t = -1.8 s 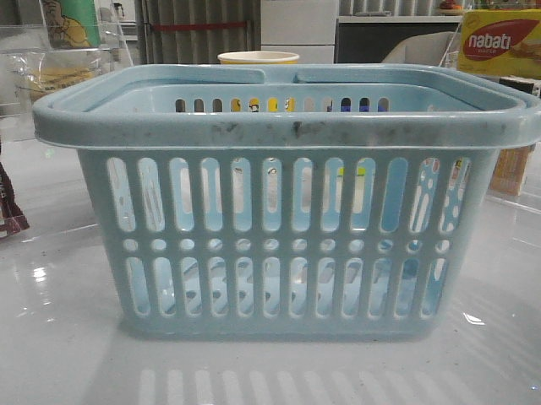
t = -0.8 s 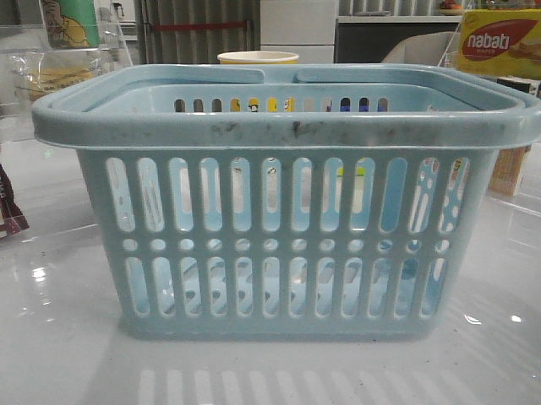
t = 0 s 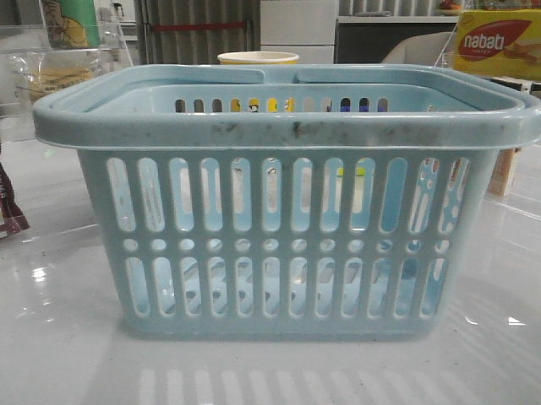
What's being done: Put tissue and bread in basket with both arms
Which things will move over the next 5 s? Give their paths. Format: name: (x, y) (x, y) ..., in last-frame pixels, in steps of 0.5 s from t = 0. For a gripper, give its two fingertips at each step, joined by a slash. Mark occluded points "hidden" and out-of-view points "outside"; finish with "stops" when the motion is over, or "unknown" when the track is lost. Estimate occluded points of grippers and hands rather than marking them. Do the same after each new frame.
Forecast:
bread in clear plastic bag: (63, 83) (63, 83) (63, 83) (63, 83) (63, 83) (63, 83) (63, 83) (64, 82) hidden hidden (216, 111)
left gripper: outside outside outside outside outside (43, 42)/(0, 46) (57, 65)/(3, 69) (55, 82)/(15, 85) outside outside (178, 27)/(152, 25)

